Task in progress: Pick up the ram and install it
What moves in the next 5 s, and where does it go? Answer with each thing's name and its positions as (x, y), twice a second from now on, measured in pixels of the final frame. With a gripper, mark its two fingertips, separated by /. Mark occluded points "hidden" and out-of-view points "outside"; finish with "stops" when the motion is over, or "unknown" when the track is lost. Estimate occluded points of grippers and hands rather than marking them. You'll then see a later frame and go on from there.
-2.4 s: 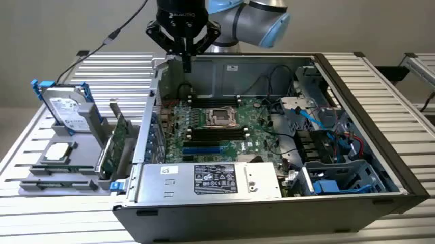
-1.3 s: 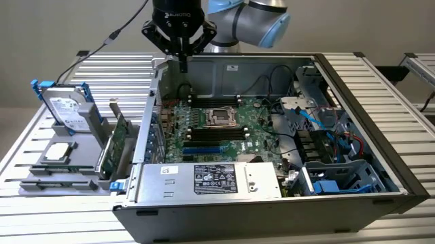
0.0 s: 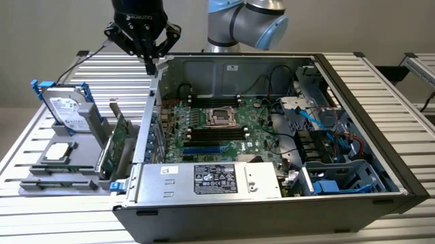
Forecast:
gripper: (150, 72)/(150, 72) (138, 73)/(138, 73) (127, 76)/(126, 76) (115, 79)/(114, 79) (102, 82)/(102, 82) (89, 85)/(89, 85) (76, 89)/(75, 89) (63, 94)/(62, 94) (52, 101)/(52, 101) (42, 108)/(41, 108) (41, 108)/(40, 108)

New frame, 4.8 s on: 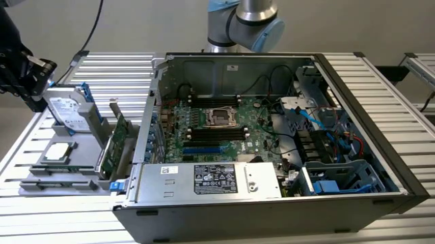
gripper: (41, 108)/(40, 108) (41, 108)/(40, 108) (41, 108)/(40, 108) (41, 108)/(40, 108) (40, 109)/(40, 109) (41, 110)/(40, 110) (41, 111)/(40, 111) (41, 113)/(41, 113) (42, 115)/(42, 115) (43, 117)/(43, 117) (44, 119)/(43, 119)

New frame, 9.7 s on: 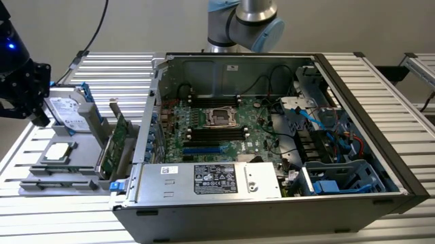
gripper: (42, 124)/(42, 124) (42, 124)/(42, 124) (42, 124)/(41, 125) (44, 122)/(39, 127) (43, 124)/(39, 129) (42, 127)/(37, 132) (42, 128)/(36, 137) (43, 132)/(36, 141) (44, 136)/(38, 145) (45, 141)/(39, 150) (45, 147)/(40, 156)

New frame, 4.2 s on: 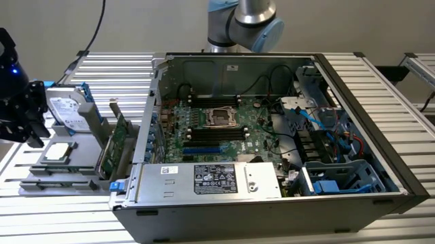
gripper: (44, 138)/(38, 147) (45, 143)/(40, 152) (46, 149)/(40, 159) (47, 154)/(42, 164) (49, 158)/(44, 168) (54, 161)/(49, 170) (56, 163)/(52, 173) (58, 166)/(53, 175) (57, 169)/(53, 178) (58, 172)/(53, 181) (58, 175)/(53, 184)

